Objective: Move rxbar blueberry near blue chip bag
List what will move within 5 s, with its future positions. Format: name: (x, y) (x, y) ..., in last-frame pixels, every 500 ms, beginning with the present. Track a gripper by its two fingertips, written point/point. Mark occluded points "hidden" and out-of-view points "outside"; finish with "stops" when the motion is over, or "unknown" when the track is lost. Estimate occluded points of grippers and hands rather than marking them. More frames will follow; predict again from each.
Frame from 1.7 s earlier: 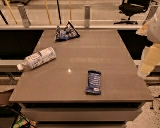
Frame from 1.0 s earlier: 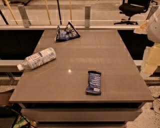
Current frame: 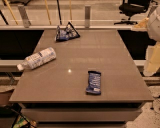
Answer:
white robot gripper with yellow fingers: (131, 29)/(147, 75) (123, 29)/(152, 74) (112, 34)/(152, 72) (102, 40)/(149, 67) (94, 45)/(143, 62) (94, 48)/(138, 62) (92, 50)/(138, 63) (90, 55)/(136, 68) (86, 62)/(130, 74) (80, 67)/(123, 77) (79, 71)/(120, 81)

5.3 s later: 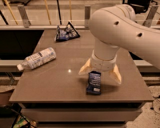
blue rxbar blueberry bar: (94, 83) (94, 83) (94, 83) (94, 83) (96, 83) (96, 83) (97, 80) (98, 72) (98, 63) (97, 52) (96, 42)
white robot gripper with yellow fingers: (79, 74)/(120, 84) (78, 75)/(119, 84) (82, 78)/(112, 84) (87, 81)/(106, 84) (90, 81)/(103, 84) (90, 81)/(103, 84) (92, 79)/(104, 81) (93, 70)/(106, 73) (92, 59)/(106, 63) (92, 49)/(105, 53) (91, 38)/(103, 43)

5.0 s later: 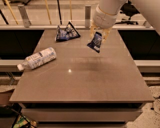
blue rxbar blueberry bar: (96, 42) (93, 39) (90, 39) (87, 39) (84, 39) (82, 38) (83, 37) (83, 37) (83, 38) (83, 39) (81, 39)
white robot gripper with yellow fingers: (91, 38)/(103, 43) (88, 36)/(100, 41) (85, 35)/(96, 40) (83, 35)/(93, 40) (80, 35)/(90, 41) (79, 35)/(88, 41) (80, 34)/(88, 39) (80, 34)/(88, 39) (80, 35)/(88, 40) (80, 36)/(88, 41) (78, 36)/(86, 41)

